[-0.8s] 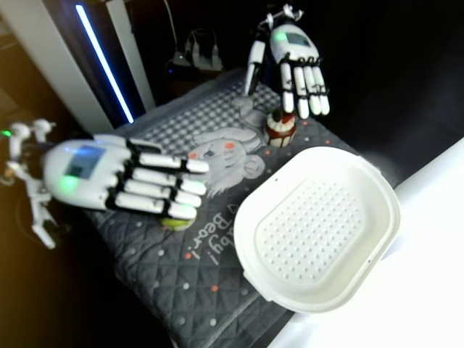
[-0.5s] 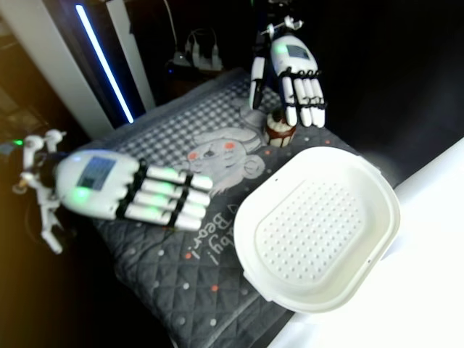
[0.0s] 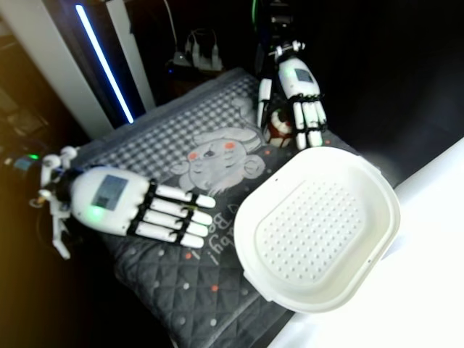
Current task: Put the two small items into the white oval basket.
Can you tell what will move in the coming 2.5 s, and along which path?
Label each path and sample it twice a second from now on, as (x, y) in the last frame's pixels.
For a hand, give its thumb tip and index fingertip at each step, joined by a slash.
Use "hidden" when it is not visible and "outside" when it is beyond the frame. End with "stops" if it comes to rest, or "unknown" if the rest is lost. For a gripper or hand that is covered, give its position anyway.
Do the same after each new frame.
brown and cream toy cupcake: (280, 128) (276, 120) (292, 139) (308, 157) (324, 174) (334, 178)
green and cream toy cupcake: (178, 214) hidden hidden hidden hidden (312, 263)
left robot hand: (176, 194)/(215, 202) (176, 199)/(196, 205) (212, 202)/(233, 207) (247, 205)/(270, 209) (271, 201)/(299, 205) (255, 175)/(296, 183)
right robot hand: (260, 128)/(302, 149) (261, 129)/(288, 132) (271, 143)/(310, 156) (281, 158)/(333, 180) (287, 164)/(352, 193) (276, 143)/(355, 168)

